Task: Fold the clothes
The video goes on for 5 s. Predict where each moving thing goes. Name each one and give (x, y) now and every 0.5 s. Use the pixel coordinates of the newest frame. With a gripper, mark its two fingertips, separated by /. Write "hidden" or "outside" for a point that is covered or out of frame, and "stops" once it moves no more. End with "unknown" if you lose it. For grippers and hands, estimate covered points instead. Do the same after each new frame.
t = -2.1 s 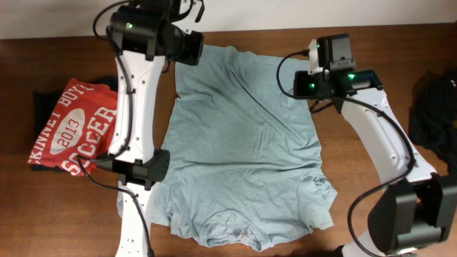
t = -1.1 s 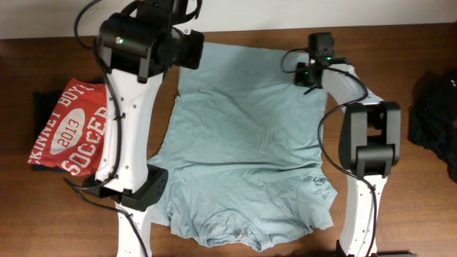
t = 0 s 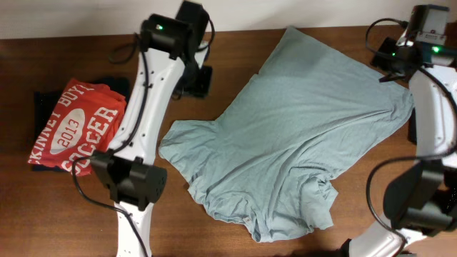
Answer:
light blue t-shirt: (291, 137) (292, 137) (293, 136) (265, 129) (255, 126) stops
robot's left gripper: (187, 97)/(201, 98) (202, 150)/(202, 150) (193, 131)/(193, 131) (144, 78)/(144, 78) (153, 71)/(158, 70) (191, 102)/(195, 102) (222, 136)/(229, 140) (250, 177)/(251, 178) (244, 188)/(244, 188) (234, 201)/(234, 201) (216, 213)/(216, 213)
robot's right gripper: (377, 56)/(393, 64) (386, 51)/(394, 56) (385, 53)/(393, 57) (385, 56)/(391, 59) (343, 83)/(347, 85) (345, 93)/(350, 94) (358, 91)/(372, 98) (355, 98)/(364, 102) (356, 99)/(364, 103) (355, 100)/(364, 104) (345, 107)/(351, 110)

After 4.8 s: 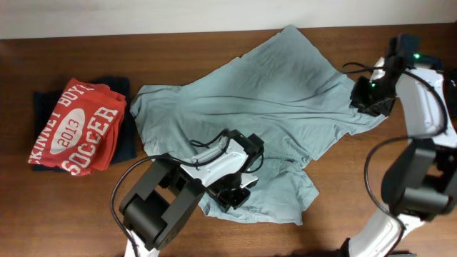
light blue t-shirt: (254, 128) (254, 128) (265, 131) (279, 133) (282, 133) (285, 132) (291, 131) (296, 130) stops
robot's left gripper: (225, 211)/(225, 211) (205, 205)/(205, 205) (196, 202)/(196, 202) (185, 176)/(185, 176) (201, 144)/(201, 144) (199, 144)/(200, 145) (198, 145)/(200, 145) (197, 149)/(198, 149) (203, 122)/(210, 124) (219, 102)/(219, 102) (214, 100)/(214, 100)
robot's right gripper: (350, 106)/(357, 110) (348, 104)/(355, 107) (360, 119)/(361, 119) (405, 151)/(405, 151) (379, 71)/(380, 71) (324, 72)/(324, 72) (314, 80)/(314, 80) (334, 71)/(334, 71) (363, 81)/(365, 83) (374, 37)/(386, 43) (367, 42)/(376, 46)

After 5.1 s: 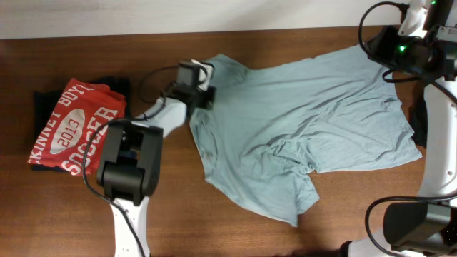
light blue t-shirt: (298, 128) (272, 108) (271, 107) (271, 107) (271, 107) (271, 107) (271, 107) (271, 107) (268, 109) (262, 115) (256, 120)
robot's left gripper: (208, 93)/(208, 93) (178, 66)/(178, 66) (156, 54)/(164, 55) (131, 49)/(140, 51) (148, 97)/(160, 101) (215, 159)/(226, 165) (213, 178)/(229, 183) (205, 186)/(226, 187) (210, 177)/(217, 177) (201, 185)/(201, 185) (167, 189)/(167, 189)
robot's right gripper: (364, 44)/(373, 48) (335, 48)/(342, 50) (336, 56)/(360, 62) (357, 73)/(380, 81) (362, 76)/(396, 88) (352, 79)/(385, 90) (352, 79)/(385, 90) (352, 82)/(384, 93) (352, 85)/(383, 96) (353, 85)/(386, 96) (342, 98)/(371, 107)

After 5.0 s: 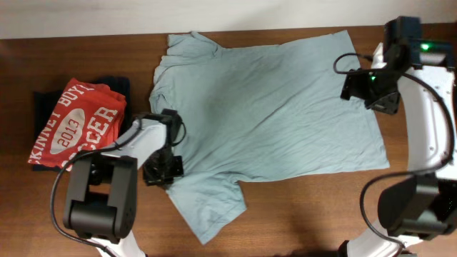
light blue t-shirt: (256, 120) (248, 124) (245, 126) (245, 126) (245, 126) (245, 126) (245, 126) (245, 126) (245, 125) (247, 122) (247, 121)
robot's left gripper: (167, 189)/(167, 189) (146, 192)/(146, 192) (133, 178)/(151, 175) (124, 156)/(144, 152) (132, 177)/(159, 176) (167, 230)/(189, 223) (171, 247)/(192, 237) (181, 240)/(185, 238) (183, 240)/(183, 240) (180, 196)/(180, 196) (165, 190)/(165, 190)
robot's right gripper: (342, 98)/(371, 107) (360, 104)/(389, 118) (359, 103)/(386, 118) (358, 106)/(382, 121) (372, 108)/(402, 125) (364, 127)/(392, 146) (365, 124)/(392, 143) (366, 123)/(393, 141) (369, 121)/(398, 140) (358, 134)/(384, 152) (359, 156)/(376, 175)

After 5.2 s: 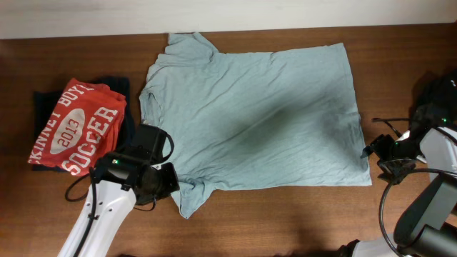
robot's left gripper: (165, 189)/(165, 189) (169, 173)/(169, 173) (168, 144)/(168, 144) (166, 136)/(166, 136) stops
robot's right gripper: (362, 157)/(379, 176) (361, 158)/(378, 177) (361, 158)/(378, 177) (361, 158)/(378, 177) (361, 158)/(380, 180) (358, 168)/(371, 187) (361, 174)/(367, 183) (368, 172)/(375, 181) (367, 166)/(381, 184) (360, 177)/(370, 191) (362, 185)/(365, 189)

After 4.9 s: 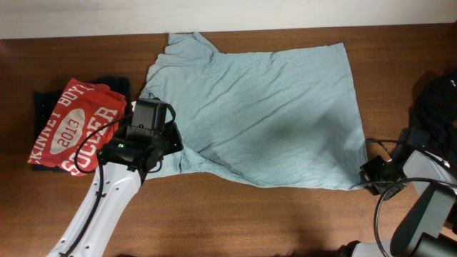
light blue t-shirt: (251, 116) (252, 117) (254, 115) (254, 114) (255, 114) (255, 115) (254, 112) (250, 106) (247, 101) stops
robot's left gripper: (167, 137)/(167, 137) (164, 137)/(164, 137) (157, 122)/(157, 122) (157, 123)/(157, 123) (157, 123)/(157, 123) (157, 123)/(157, 123) (152, 121)/(152, 121) (144, 115)/(144, 115) (140, 113)/(140, 113) (144, 110)/(144, 110) (146, 108)/(146, 108)
robot's right gripper: (363, 183)/(366, 187) (377, 172)/(380, 176) (373, 170)/(384, 183) (356, 184)/(366, 197) (363, 185)/(365, 188) (361, 197)/(361, 197) (376, 175)/(376, 175) (376, 154)/(377, 155) (368, 132)/(368, 132) (364, 126)/(364, 127) (364, 122)/(364, 122)

